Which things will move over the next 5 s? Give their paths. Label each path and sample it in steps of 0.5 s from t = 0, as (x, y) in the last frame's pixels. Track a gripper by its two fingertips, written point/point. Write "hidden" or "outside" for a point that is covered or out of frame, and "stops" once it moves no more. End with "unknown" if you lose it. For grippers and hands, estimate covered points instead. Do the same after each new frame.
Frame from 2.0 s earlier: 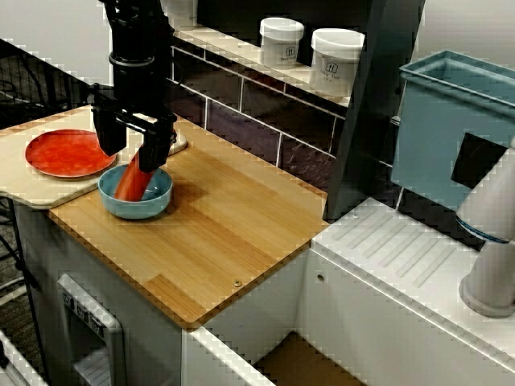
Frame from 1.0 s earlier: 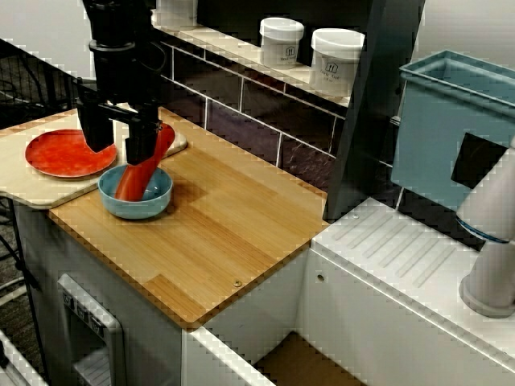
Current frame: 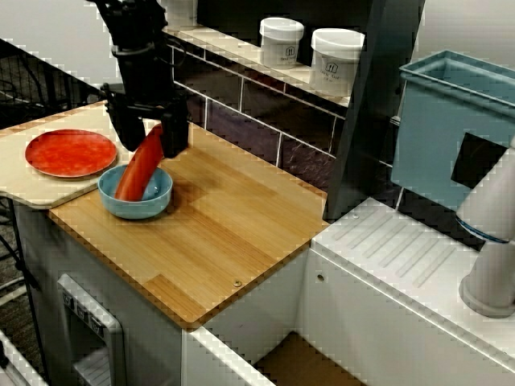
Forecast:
red sausage: (145, 165) (148, 168) (133, 153) (106, 97) (76, 93) (43, 112) (43, 127) (60, 138) (60, 151) stops
black robot gripper: (134, 149)/(172, 156) (142, 160)/(172, 169) (134, 141)/(163, 148) (109, 89)/(137, 95) (81, 87)/(107, 93) (52, 107)/(76, 113) (50, 119)/(76, 125) (62, 126)/(90, 131) (59, 131)/(93, 136) (47, 132)/(81, 138) (29, 131)/(62, 138)

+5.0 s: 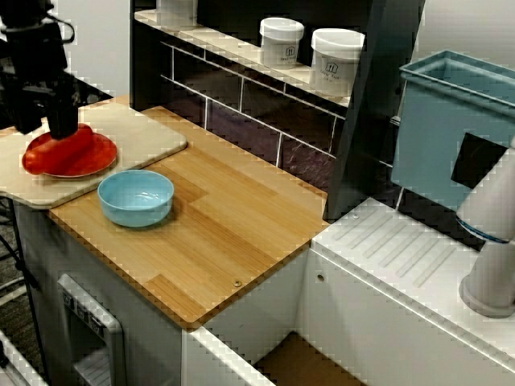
red sausage: (57, 150) (57, 150) (57, 150) (56, 151) (29, 145) (42, 154) (40, 151) (68, 168) (107, 204) (98, 202) (88, 199)
light blue bowl: (136, 198) (136, 198) (136, 198) (136, 198) (136, 198) (139, 200) (149, 204) (191, 224) (220, 240) stops
red plate: (71, 154) (71, 154) (71, 154) (71, 154) (69, 153) (71, 154) (72, 155) (95, 169) stops
black robot gripper: (29, 131)/(62, 138) (37, 130)/(71, 136) (47, 134)/(80, 142) (59, 145)/(89, 159) (70, 157)/(99, 175) (79, 170)/(108, 187) (85, 175)/(117, 191) (122, 191)/(156, 209) (148, 209)/(182, 232) (133, 204)/(164, 226) (119, 199)/(146, 220)

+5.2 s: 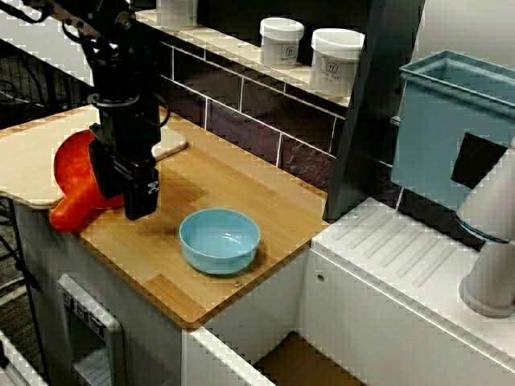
red sausage: (85, 198) (92, 199) (100, 201) (107, 202) (109, 203) (112, 203) (128, 206) (145, 209) (150, 211) (156, 213) (155, 213)
light blue bowl: (220, 240) (220, 240) (220, 240) (220, 240) (223, 240) (243, 243) (266, 247) (270, 249) stops
black robot gripper: (113, 197)/(139, 218) (123, 202)/(140, 226) (133, 207)/(141, 234) (143, 212)/(141, 242) (166, 225)/(160, 257) (198, 238)/(191, 271) (222, 245)/(216, 278) (212, 232)/(212, 262) (190, 212)/(198, 237) (169, 192)/(184, 212) (187, 181)/(210, 201)

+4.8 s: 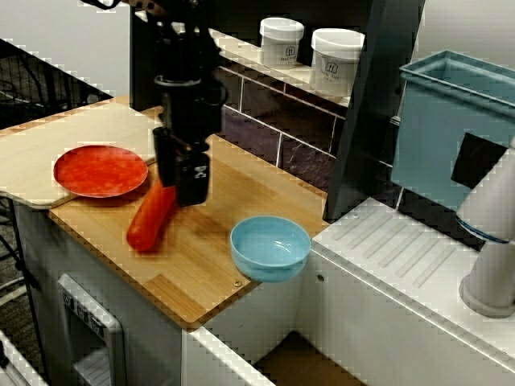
red sausage: (154, 212) (156, 213) (157, 213) (163, 215) stops
light blue bowl: (270, 249) (270, 249) (270, 249) (271, 249) (288, 274) (329, 337) (354, 375) stops
black robot gripper: (171, 185)/(192, 205) (213, 176)/(237, 196) (224, 183)/(248, 202) (221, 197)/(244, 218) (221, 211)/(244, 235) (227, 227)/(250, 253) (210, 221)/(236, 247) (165, 188)/(195, 208) (138, 177)/(172, 191) (138, 174)/(176, 183) (144, 186)/(182, 197)

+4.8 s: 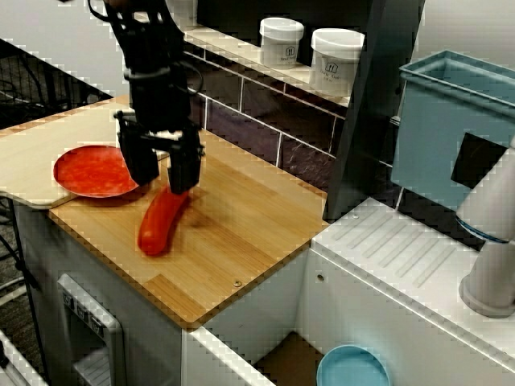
red sausage: (164, 217) (164, 217) (164, 217) (161, 218) (154, 215) (141, 187) (129, 169) (118, 158) (110, 153) (108, 156) (105, 159)
black robot gripper: (145, 182)/(182, 192) (143, 192)/(181, 204) (138, 204)/(175, 217) (143, 211)/(172, 224) (139, 211)/(165, 224) (125, 183)/(151, 195) (112, 166)/(139, 176) (101, 155)/(127, 165) (92, 150)/(119, 159) (87, 155)/(117, 164) (82, 159)/(115, 168)

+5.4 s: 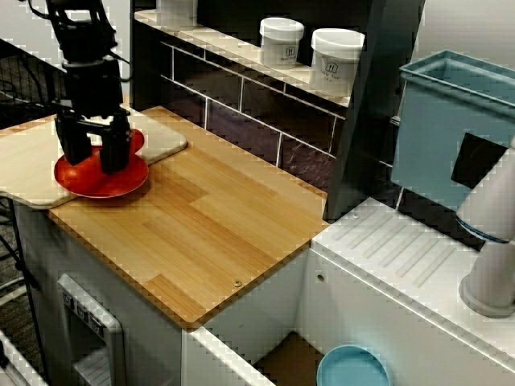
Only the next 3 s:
black robot gripper: (78, 162)/(113, 172) (62, 152)/(95, 159) (46, 142)/(77, 146) (39, 131)/(69, 138) (41, 137)/(69, 146) (41, 140)/(68, 150) (41, 140)/(68, 150)

